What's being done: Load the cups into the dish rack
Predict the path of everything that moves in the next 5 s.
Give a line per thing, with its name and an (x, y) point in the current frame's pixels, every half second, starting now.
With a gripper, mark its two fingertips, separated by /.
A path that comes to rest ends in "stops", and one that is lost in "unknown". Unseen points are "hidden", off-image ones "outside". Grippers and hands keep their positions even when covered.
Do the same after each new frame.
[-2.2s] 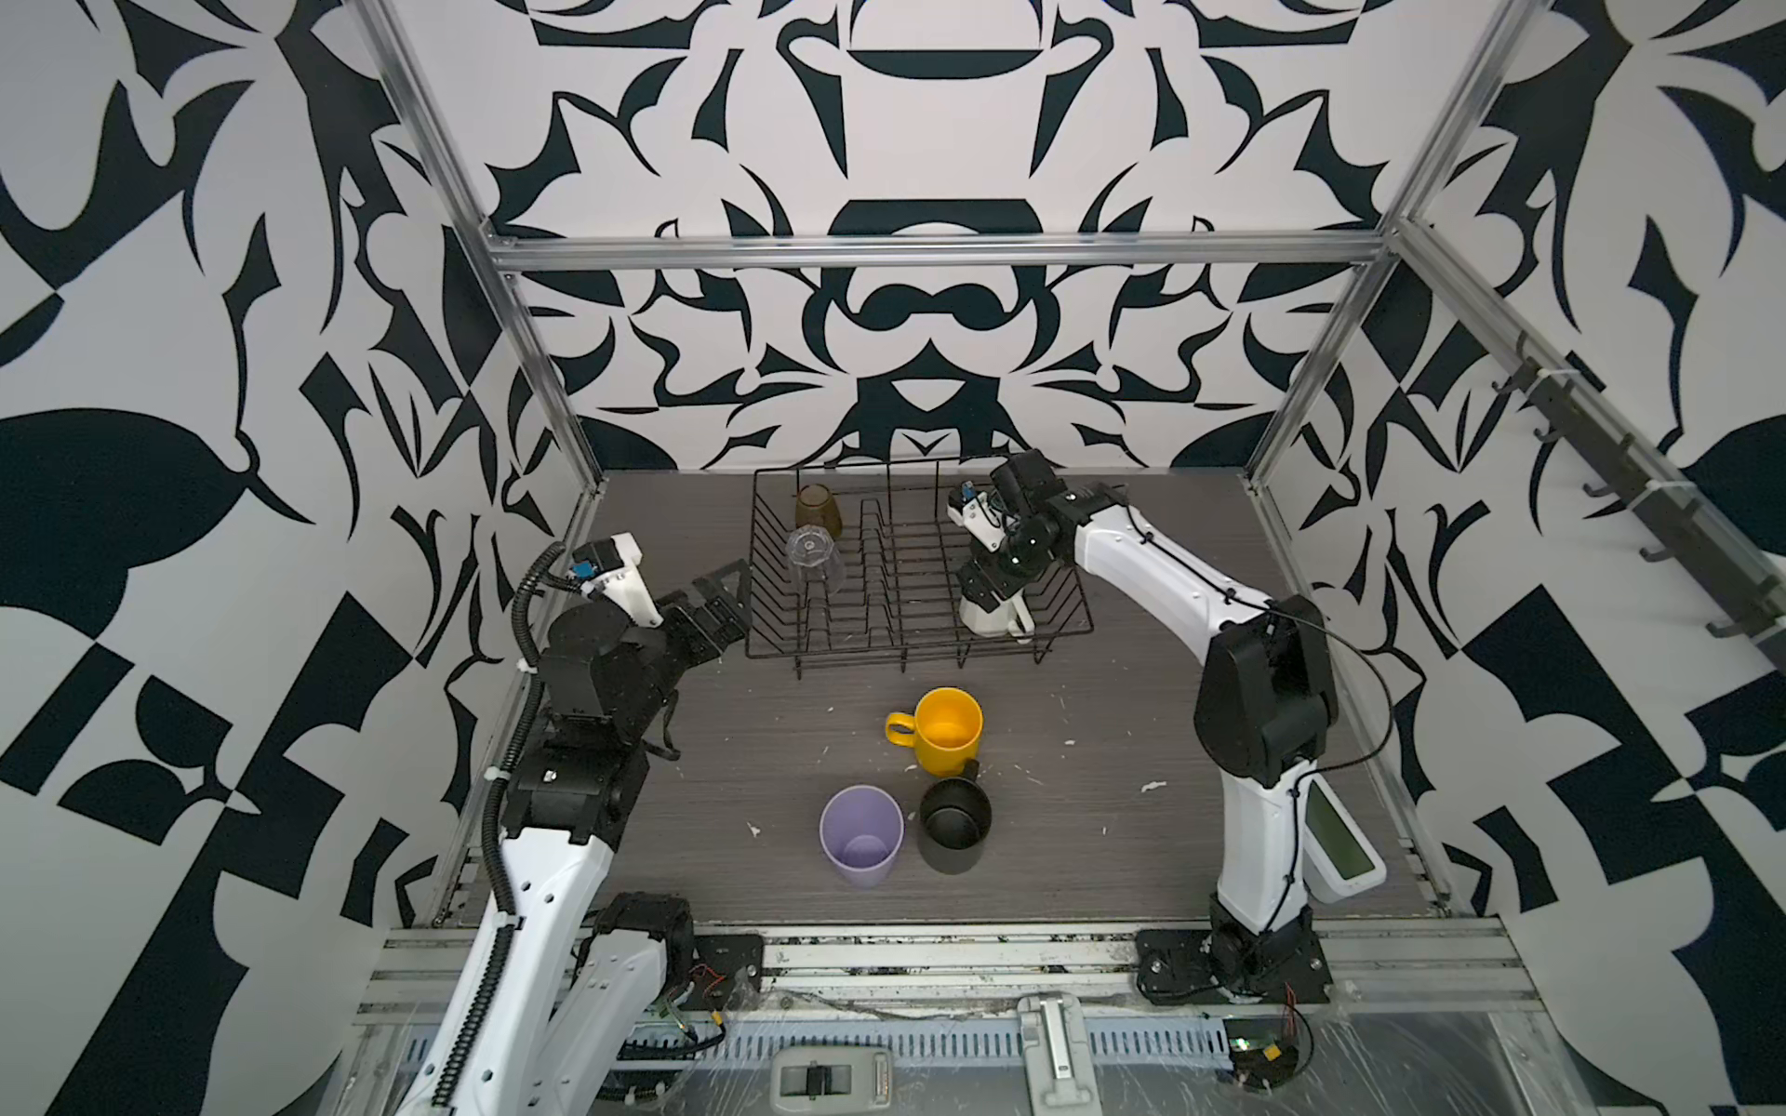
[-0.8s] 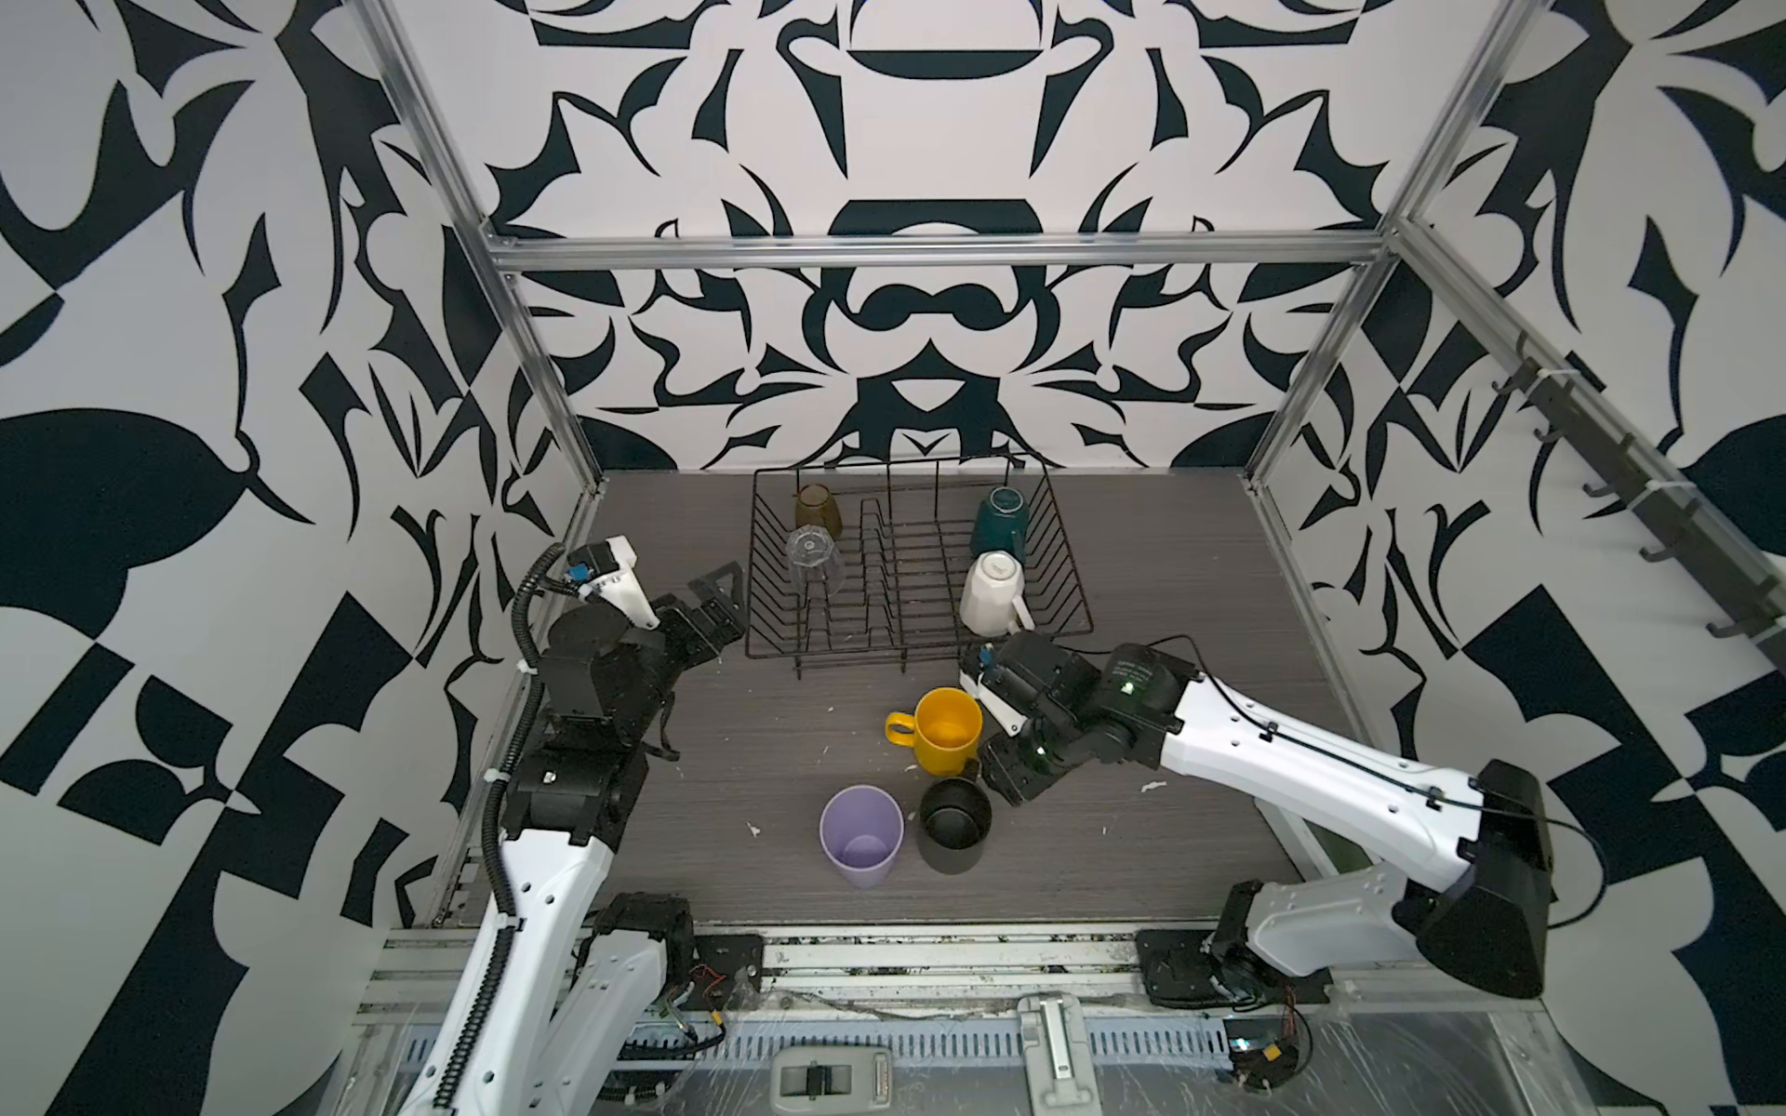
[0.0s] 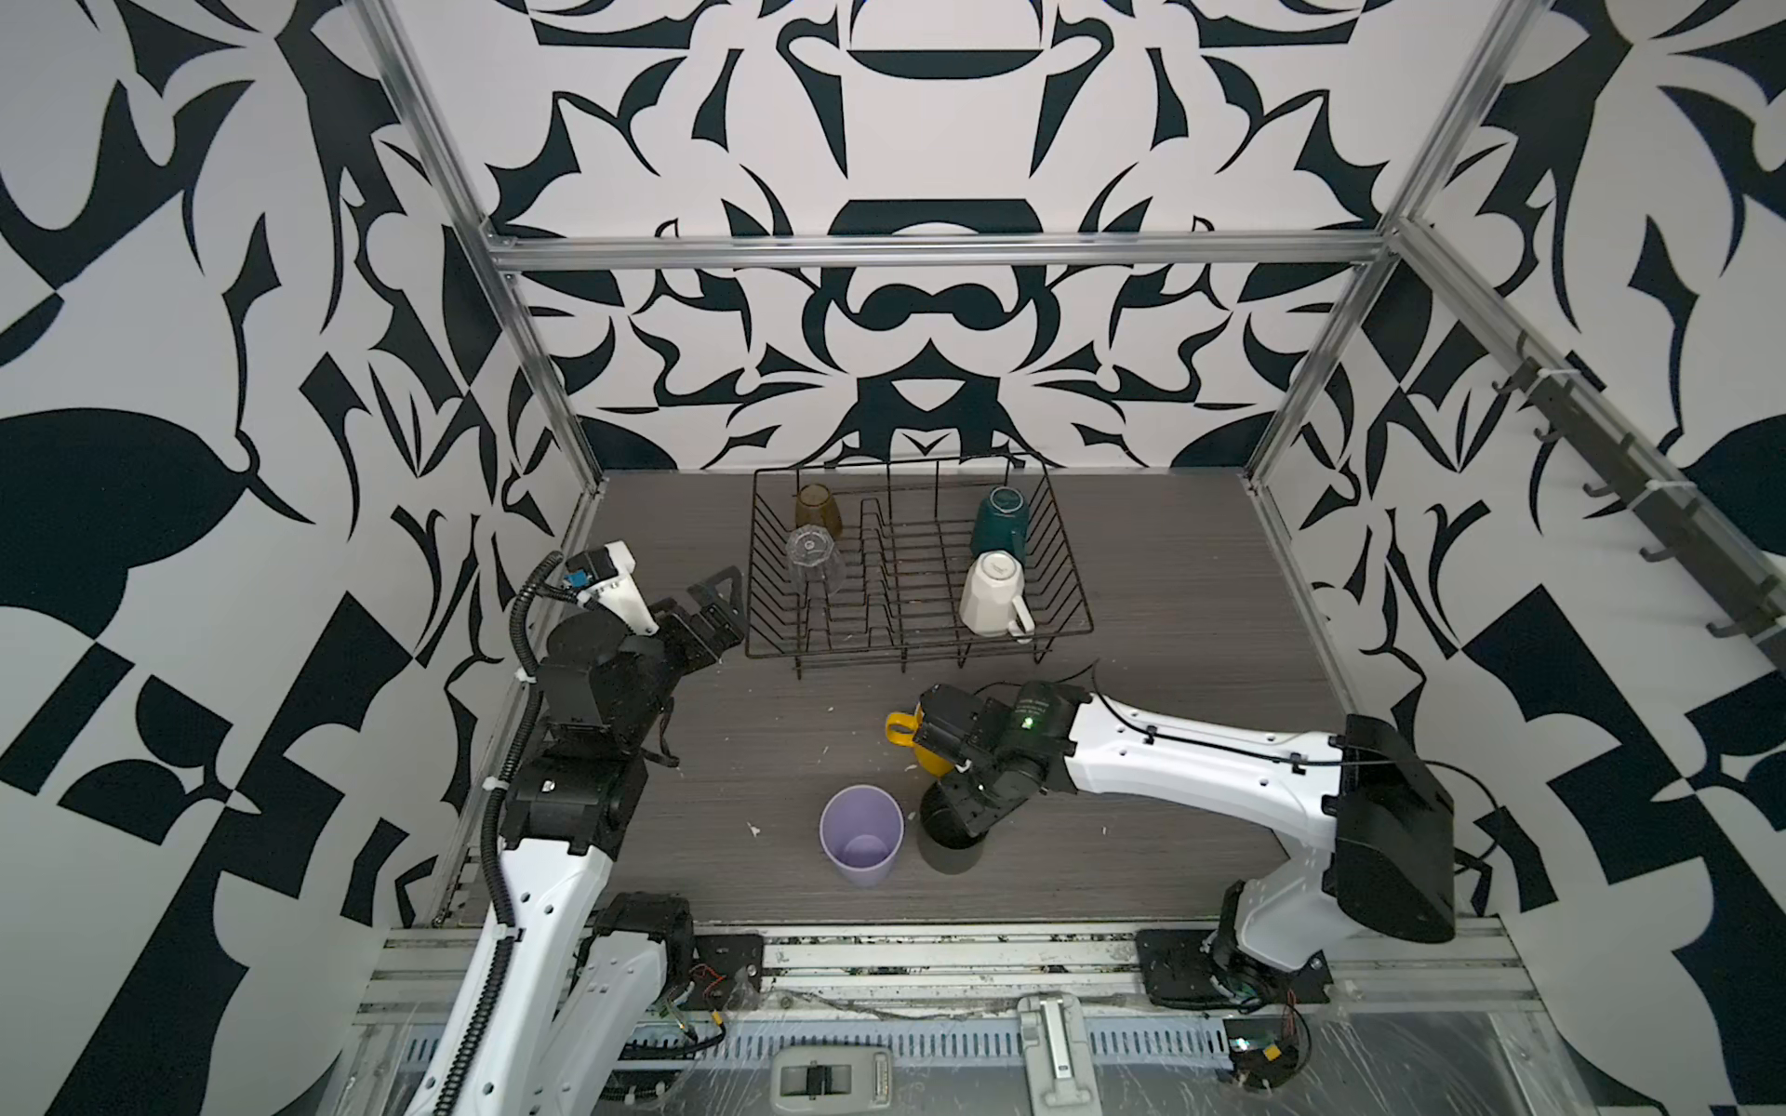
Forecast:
black mug: (954, 820) (959, 764) (964, 707) (968, 650) (929, 578) (912, 569) (896, 600) (874, 613) (855, 625) (845, 628) (836, 625)
left gripper: (751, 628)/(737, 566) (755, 626)/(740, 567) (760, 624)/(742, 568) (765, 622)/(745, 569) (807, 644)/(807, 589) (862, 656)/(818, 594) (868, 658)/(826, 603) stops
right gripper: (966, 834)/(949, 812) (977, 775)/(965, 753) (988, 715)/(980, 695) (999, 656)/(996, 636) (968, 583)/(968, 566) (957, 572)/(957, 558) (943, 594)/(943, 580) (923, 606)/(923, 591) (905, 617)/(905, 600) (898, 619)/(898, 602) (889, 615)/(889, 598)

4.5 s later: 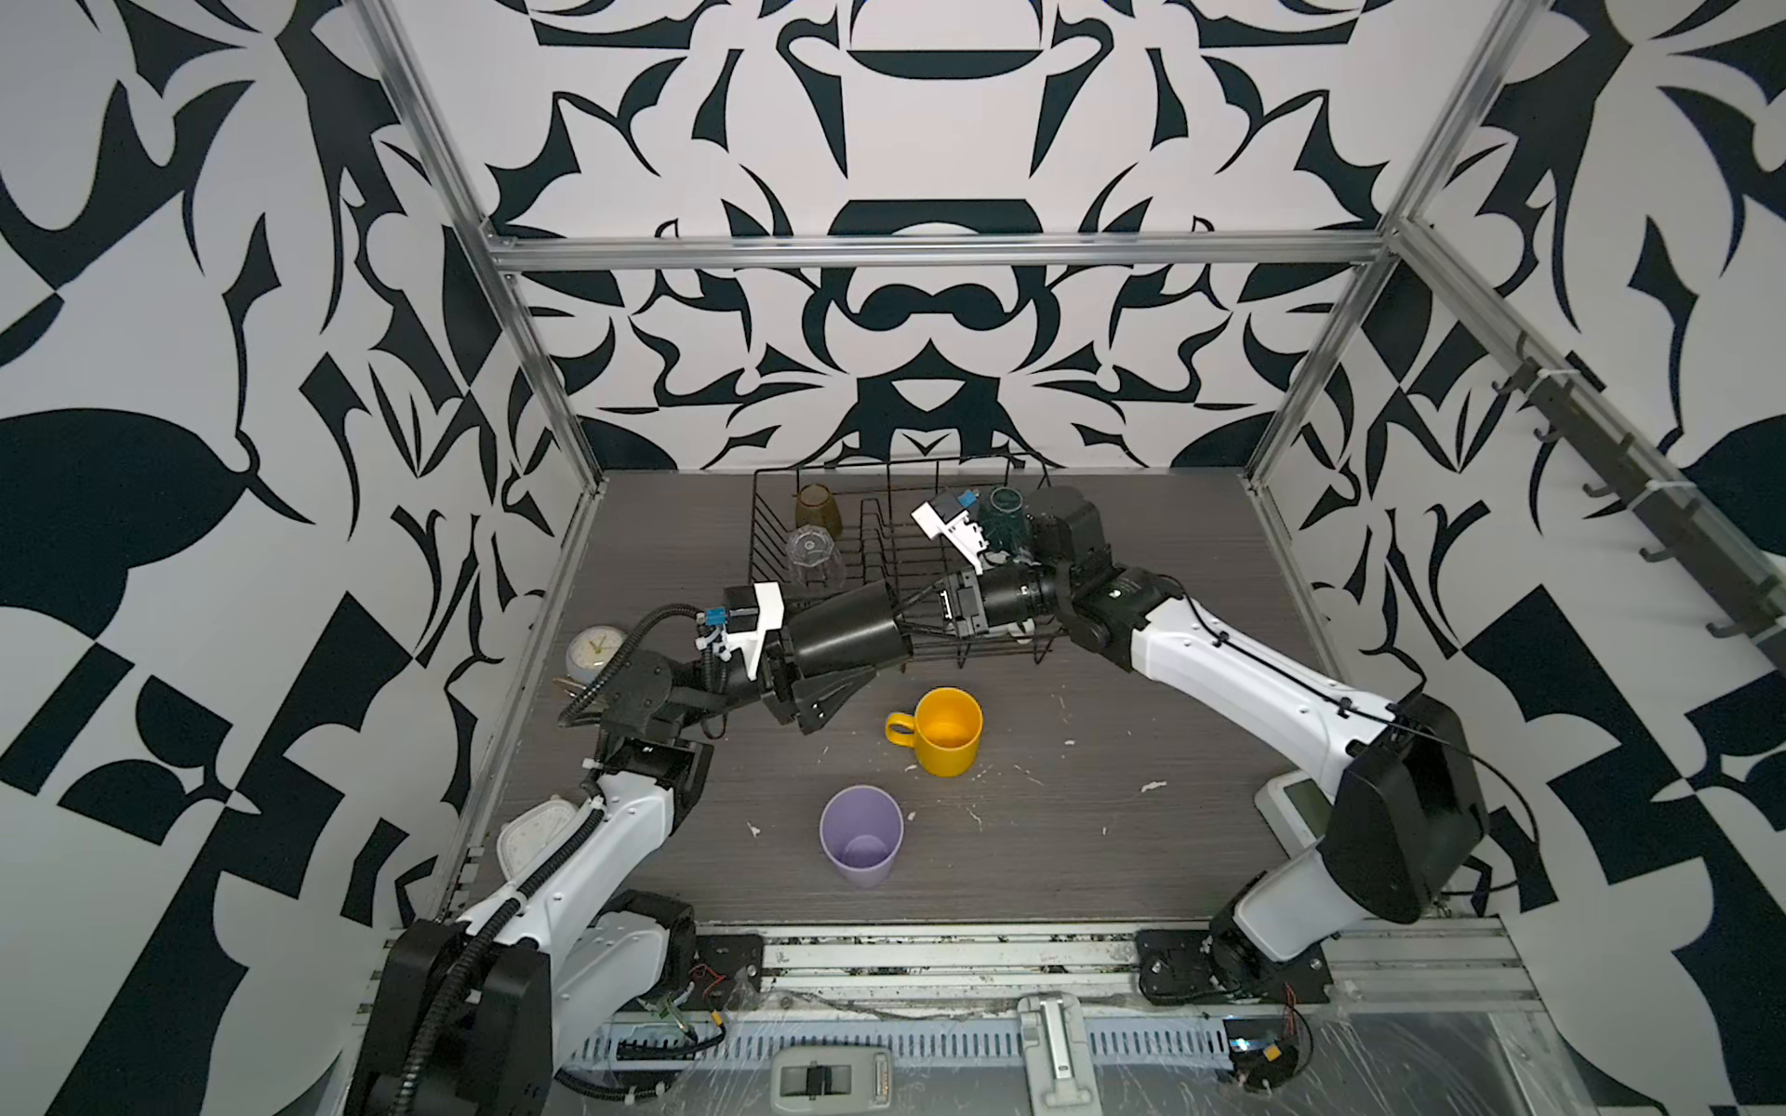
black mug: (845, 628) (837, 625) (828, 621) (827, 615) (829, 588) (826, 545) (816, 556) (806, 566) (804, 577) (804, 588) (808, 604)
left gripper: (874, 672)/(832, 614) (869, 665)/(829, 608) (865, 658)/(826, 602) (863, 649)/(825, 595) (864, 614)/(830, 569) (855, 563)/(829, 528) (832, 577)/(822, 537) (810, 591)/(814, 547) (801, 598)/(813, 554) (798, 602)/(815, 560) (800, 611)/(817, 572)
right gripper: (899, 619)/(899, 603) (890, 615)/(890, 598) (881, 611)/(881, 594) (878, 610)/(876, 589) (903, 604)/(899, 578) (952, 587)/(949, 567) (969, 590)/(966, 571) (986, 593)/(983, 574) (994, 598)/(991, 578) stops

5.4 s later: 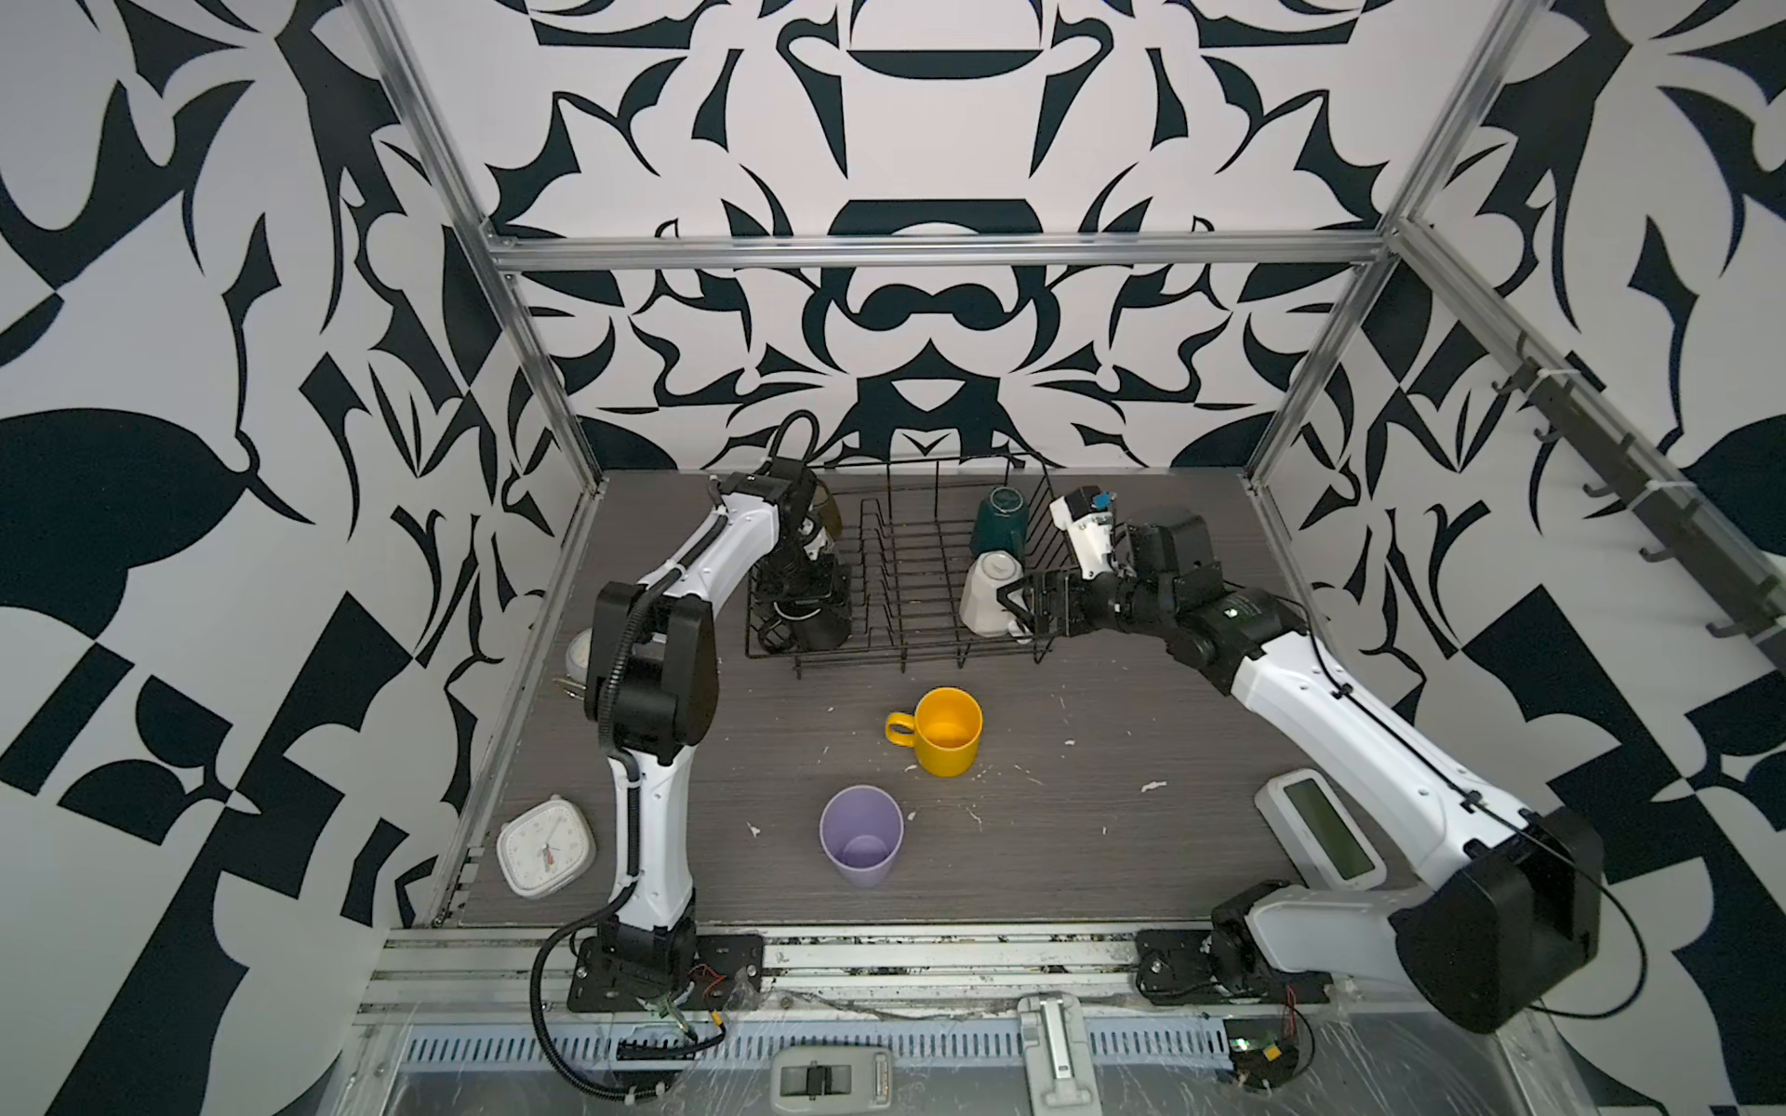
purple cup: (862, 831) (862, 831) (862, 831) (862, 831) (862, 831) (861, 832) (857, 830) (868, 770) (944, 593) (949, 540) (909, 567)
left gripper: (801, 617)/(820, 578) (801, 619)/(823, 569) (798, 591)/(834, 555) (815, 550)/(804, 508) (766, 568)/(746, 524) (753, 576)/(730, 527) (737, 594)/(712, 538) (737, 594)/(714, 538) (787, 584)/(765, 537) (842, 580)/(814, 542) (874, 584)/(841, 550)
right gripper: (999, 603)/(996, 583) (1002, 603)/(999, 583) (1002, 603)/(999, 583) (1002, 647)/(979, 617) (944, 766)/(914, 735) (915, 826)/(884, 799) (892, 835)/(872, 810) (912, 767)/(890, 739) (990, 603)/(982, 585) (1005, 554)/(1000, 539) (976, 575)/(973, 553)

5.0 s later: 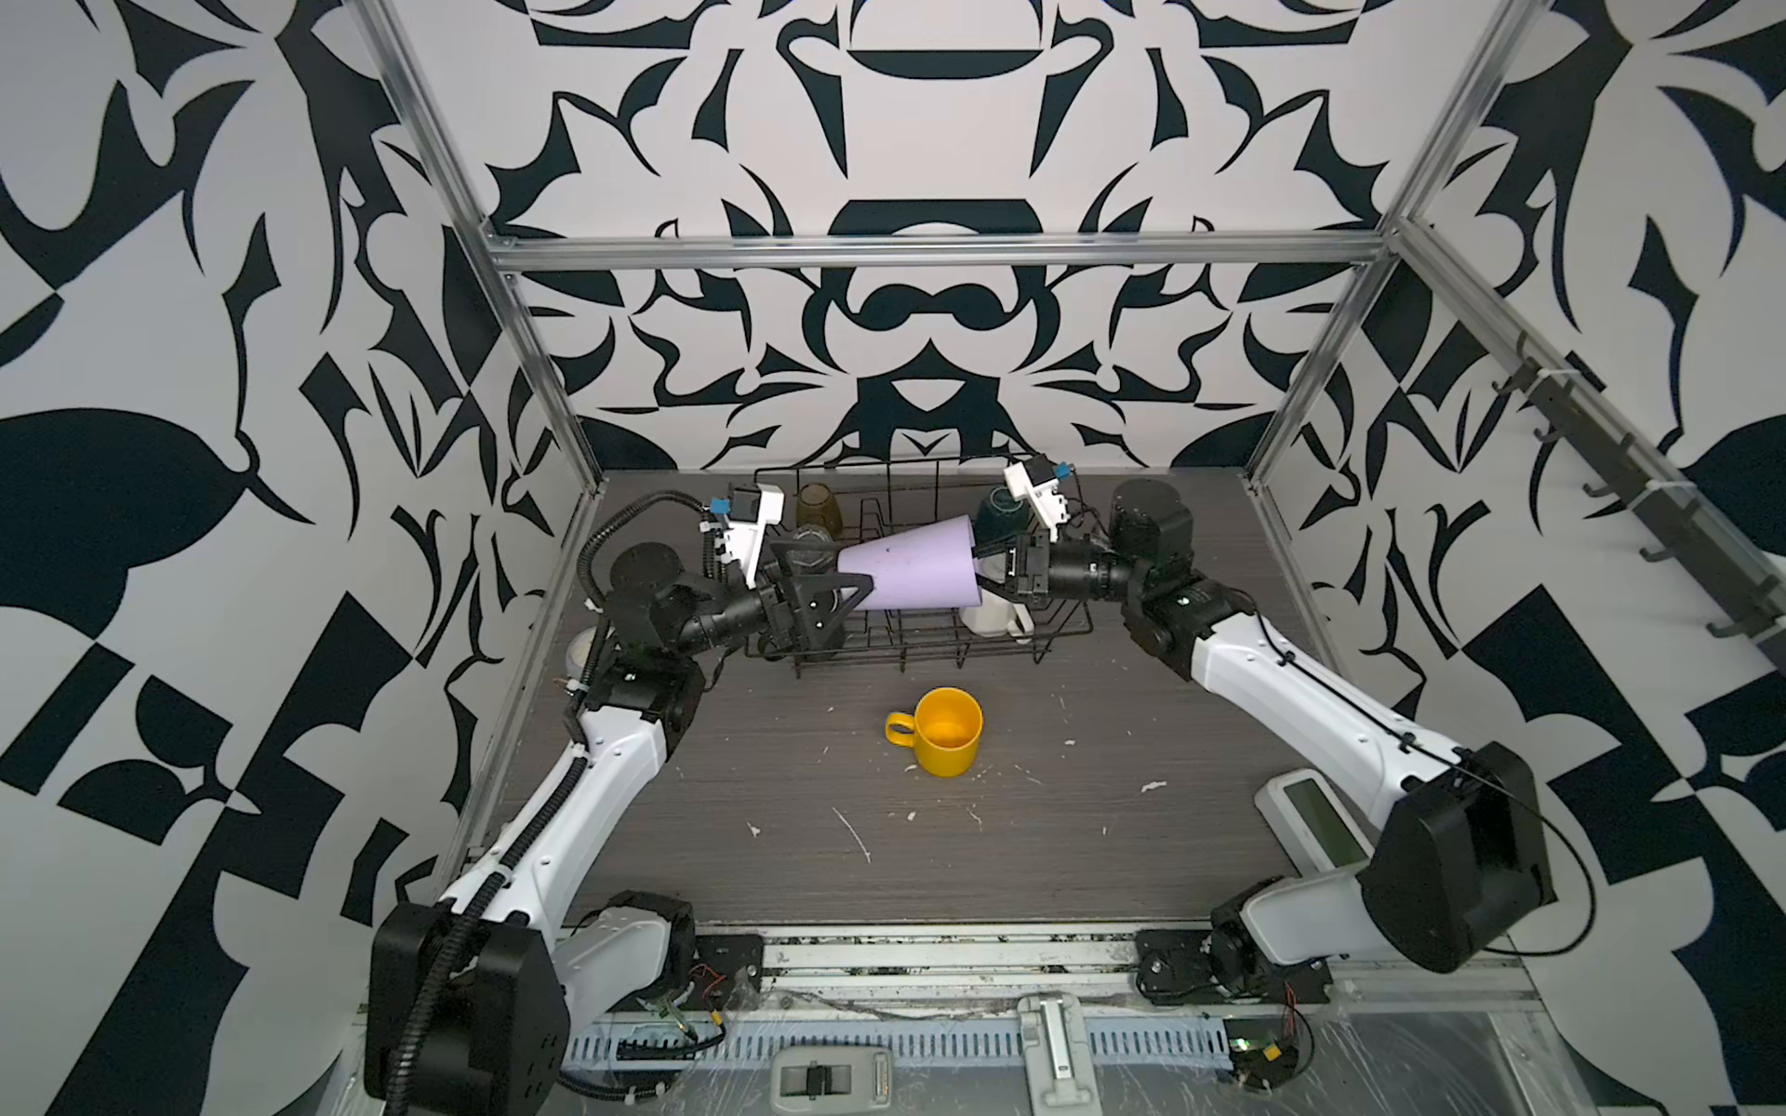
purple cup: (910, 566) (902, 574) (894, 575) (893, 572) (890, 572) (888, 577) (887, 580) (891, 580) (887, 559) (878, 532) (871, 515)
left gripper: (874, 583)/(840, 550) (887, 604)/(853, 563) (893, 613)/(857, 569) (893, 611)/(857, 567) (890, 621)/(854, 569) (890, 620)/(854, 569) (890, 615)/(856, 569) (894, 609)/(859, 567) (894, 582)/(860, 546) (889, 549)/(861, 516) (882, 527)/(865, 493)
right gripper: (977, 575)/(974, 552) (969, 583)/(966, 563) (963, 583)/(960, 564) (963, 580)/(960, 561) (963, 580)/(960, 561) (960, 583)/(958, 563) (960, 585)/(957, 566) (962, 589)/(957, 563) (964, 587)/(957, 562) (979, 591)/(971, 570) (1005, 605)/(996, 581)

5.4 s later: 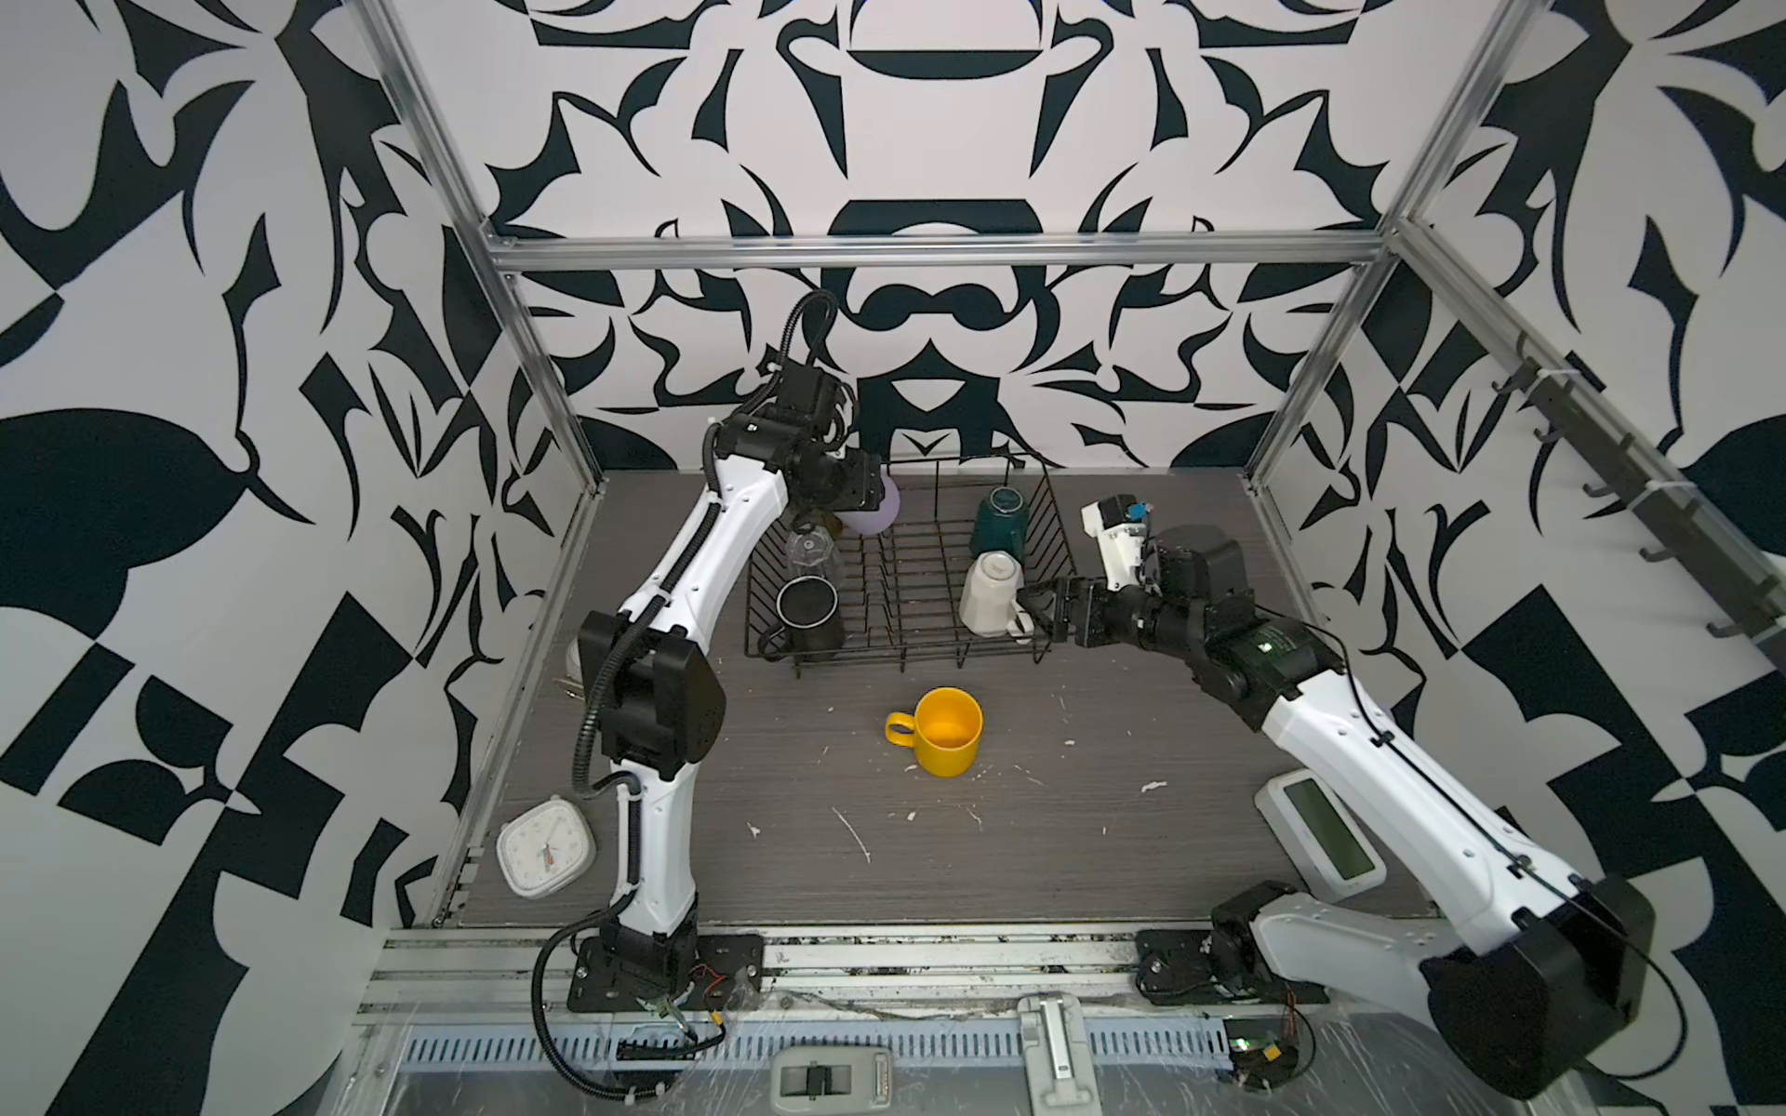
purple cup: (865, 499) (868, 519) (871, 536) stops
yellow mug: (943, 731) (943, 731) (943, 731) (943, 731) (943, 731) (943, 731) (943, 731) (941, 731) (936, 731) (926, 731) (944, 653)
left gripper: (876, 508)/(868, 474) (885, 525)/(868, 494) (887, 541)/(868, 511) (891, 541)/(867, 513) (894, 541)/(866, 515) (875, 549)/(850, 518) (840, 561)/(825, 521) (820, 591)/(809, 545) (809, 609)/(793, 566) (795, 618)/(779, 576) (823, 631)/(798, 585)
right gripper: (1027, 617)/(1019, 591) (1024, 625)/(1013, 600) (1021, 636)/(1013, 611) (1023, 640)/(1013, 614) (1024, 643)/(1013, 618) (1014, 670)/(999, 644) (997, 711)/(975, 684) (978, 732)/(957, 709) (969, 736)/(950, 714) (971, 734)/(951, 712) (989, 664)/(976, 644)

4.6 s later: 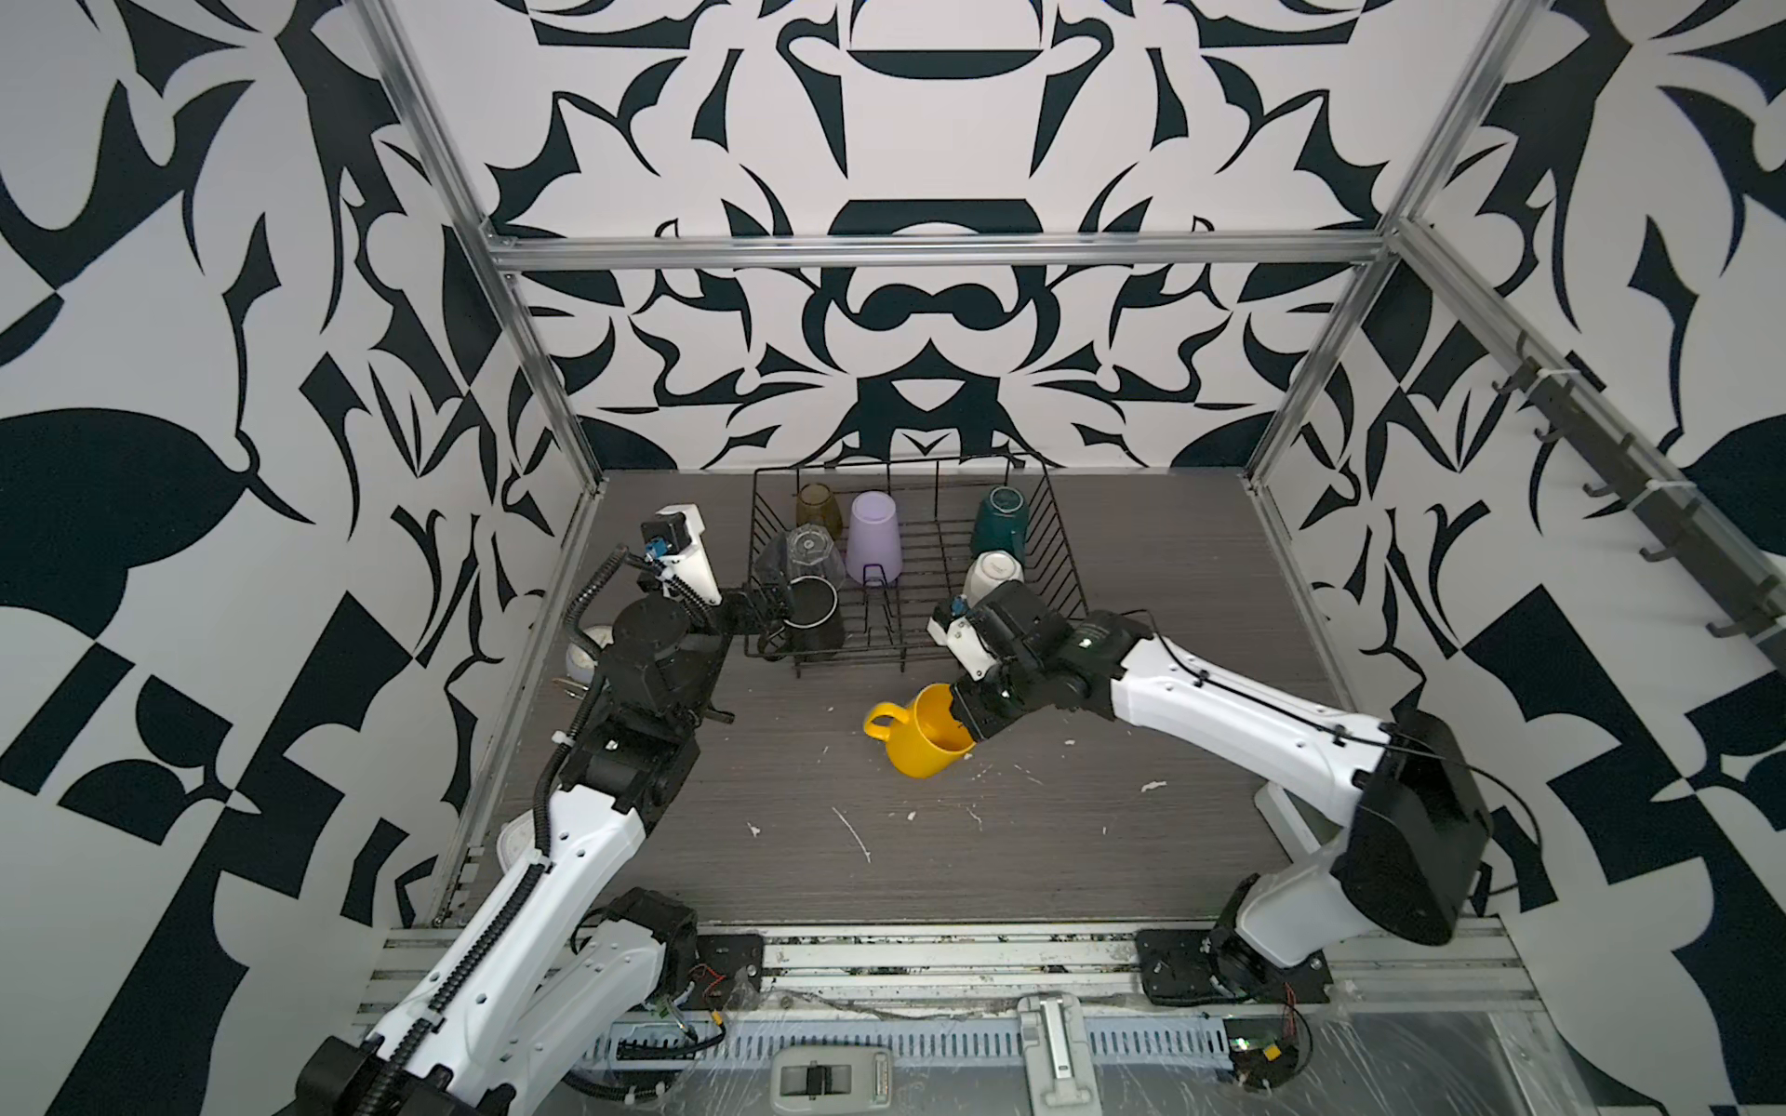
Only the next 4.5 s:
yellow mug: (924, 731) (950, 633) (958, 581) (940, 591) (913, 617) (893, 625) (887, 619) (881, 613) (879, 605) (871, 601)
left gripper: (792, 619)/(776, 578) (830, 633)/(804, 587) (876, 646)/(833, 600) (899, 657)/(850, 610) (903, 667)/(855, 615) (904, 670)/(857, 617) (903, 664)/(857, 611) (902, 658)/(857, 605) (904, 647)/(860, 597) (900, 643)/(858, 593)
right gripper: (971, 734)/(952, 711) (993, 646)/(982, 628) (1005, 598)/(998, 581) (993, 603)/(988, 586) (969, 621)/(963, 604) (949, 628)/(943, 611) (943, 624)/(937, 608) (937, 621)/(932, 604) (935, 619)/(929, 591) (941, 607)/(933, 582)

